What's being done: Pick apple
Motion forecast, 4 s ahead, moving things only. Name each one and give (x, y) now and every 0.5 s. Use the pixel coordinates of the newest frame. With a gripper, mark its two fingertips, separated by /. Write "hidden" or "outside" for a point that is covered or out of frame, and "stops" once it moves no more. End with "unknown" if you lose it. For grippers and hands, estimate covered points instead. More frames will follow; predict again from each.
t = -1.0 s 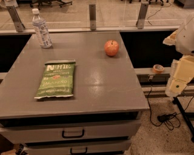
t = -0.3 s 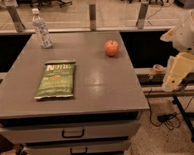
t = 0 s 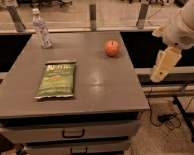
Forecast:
red apple: (112, 48) (112, 48) (112, 48) (112, 48) (112, 48) (112, 48) (111, 49) (102, 49) (89, 45)
robot gripper: (154, 80)/(153, 34) (137, 67)/(138, 29) (121, 56)/(126, 25) (114, 54)/(122, 29) (107, 53)/(118, 33) (106, 54)/(116, 39) (107, 54)/(111, 45) (99, 55)/(103, 44) (86, 52)/(90, 39)

